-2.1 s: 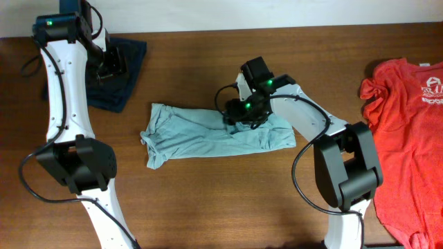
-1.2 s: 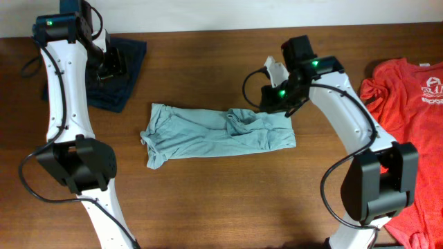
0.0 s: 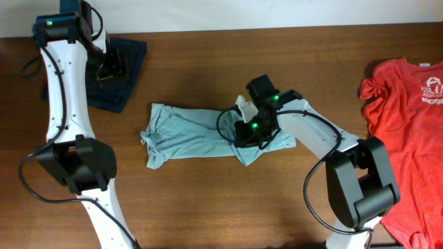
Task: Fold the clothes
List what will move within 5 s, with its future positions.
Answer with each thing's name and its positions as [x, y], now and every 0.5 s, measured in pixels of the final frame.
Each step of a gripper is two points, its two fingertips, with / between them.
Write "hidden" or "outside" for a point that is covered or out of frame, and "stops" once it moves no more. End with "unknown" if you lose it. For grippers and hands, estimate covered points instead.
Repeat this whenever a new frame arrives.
robot's left gripper: [105, 83]/[130, 76] [101, 85]/[134, 75] [154, 77]/[154, 77] [206, 112]/[216, 111] [222, 113]/[235, 112] [227, 118]/[239, 117] [235, 119]/[235, 119] [236, 109]/[236, 109] [220, 114]/[242, 116] [197, 78]/[228, 79] [132, 72]/[163, 64]
robot's right gripper: [236, 145]/[236, 145] [243, 128]/[247, 128] [275, 117]/[296, 119] [308, 116]/[336, 124] [308, 116]/[337, 124] [308, 116]/[337, 124] [308, 116]/[337, 124] [309, 116]/[337, 124] [309, 116]/[337, 124] [309, 115]/[337, 123] [297, 111]/[318, 117]

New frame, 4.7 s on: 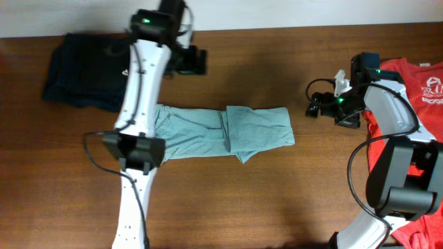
light teal shirt: [215, 133] [215, 133] [215, 133] [241, 132] [280, 126] [290, 123] [271, 126] [267, 126] [262, 126] stops
robot's left gripper: [170, 73]/[202, 70] [121, 73]/[152, 63] [118, 74]/[149, 65] [116, 74]/[148, 65] [115, 74]/[148, 65] [115, 74]/[148, 65] [115, 74]/[148, 65] [115, 74]/[148, 65] [138, 67]/[158, 63] [207, 80]/[207, 80] [233, 102]/[233, 102]
robot's right gripper: [306, 114]/[333, 122] [282, 114]/[300, 117] [276, 124]/[280, 126] [300, 128]/[300, 128] [348, 114]/[348, 114] [333, 91]/[334, 92] [279, 97]/[280, 97] [237, 114]/[243, 112] [218, 108]/[247, 98] [280, 95]/[281, 95] [261, 127]/[261, 127]

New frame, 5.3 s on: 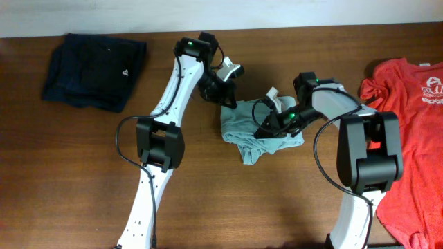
robot's left gripper: [236, 106]/[236, 106] [237, 113]/[237, 113] [239, 100]/[239, 100] [244, 103]/[244, 103] [242, 124]/[242, 124] [240, 124]/[240, 124] [249, 113]/[249, 113] [246, 142]/[246, 142] [240, 151]/[240, 151] [245, 133]/[245, 133] [208, 102]/[233, 104]
robot's right gripper: [256, 136]/[256, 136] [261, 149]/[262, 149] [265, 154]/[265, 154] [269, 120]/[270, 120] [273, 116]/[273, 116] [274, 114]/[275, 114] [278, 110]/[279, 110] [280, 110]/[282, 110] [280, 108]/[282, 108] [280, 109]/[284, 109] [291, 110]/[301, 111]

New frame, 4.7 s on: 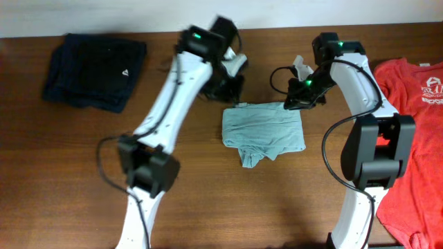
light teal shirt: [263, 131] [263, 131] [263, 131] [264, 131] [266, 131] [265, 132] [262, 126] [246, 97] [207, 65] [142, 17] [102, 33]
robot's left gripper: [230, 100]/[239, 102] [206, 118]/[233, 119] [216, 127]/[242, 128] [230, 134]/[258, 137] [232, 136]/[259, 138] [246, 137]/[247, 137] [242, 126]/[245, 127] [239, 90]/[242, 91] [191, 53]/[195, 52] [118, 3]/[121, 2] [84, 29]/[86, 27]
robot's right gripper: [286, 107]/[290, 108] [290, 112]/[305, 113] [288, 122]/[304, 123] [287, 127]/[303, 128] [285, 127]/[301, 128] [283, 126]/[299, 128] [324, 95]/[348, 102] [329, 92]/[359, 102] stops

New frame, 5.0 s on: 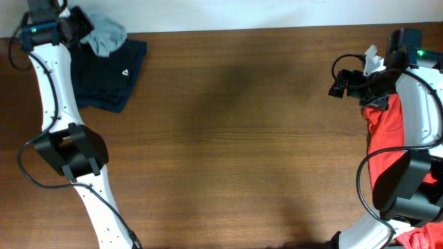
light teal shirt: [102, 33] [101, 46] [99, 60] [98, 65] stops
robot's left gripper: [84, 29]/[86, 27] [96, 71]/[98, 69] [82, 96]/[103, 75] [61, 52]/[70, 41] [88, 45]/[88, 45] [103, 60]/[103, 60] [108, 41]/[108, 41] [135, 65]/[135, 65] [129, 53]/[129, 53] [82, 14]/[107, 4] [81, 18]/[107, 8]

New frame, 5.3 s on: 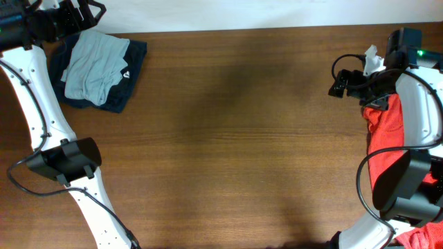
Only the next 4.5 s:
robot's left gripper: [81, 18]/[107, 8] [81, 19]/[106, 8] [81, 19]/[106, 8] [81, 19]/[106, 8] [81, 19]/[106, 8] [81, 19]/[106, 8] [81, 19]/[106, 8] [81, 19]/[106, 8] [77, 34]/[105, 20] [31, 30]/[89, 29]
robot's right gripper: [330, 92]/[359, 102] [343, 86]/[388, 84] [356, 177]/[414, 155] [318, 158]/[363, 142] [302, 149]/[341, 138] [298, 154]/[333, 144] [296, 156]/[331, 147] stops

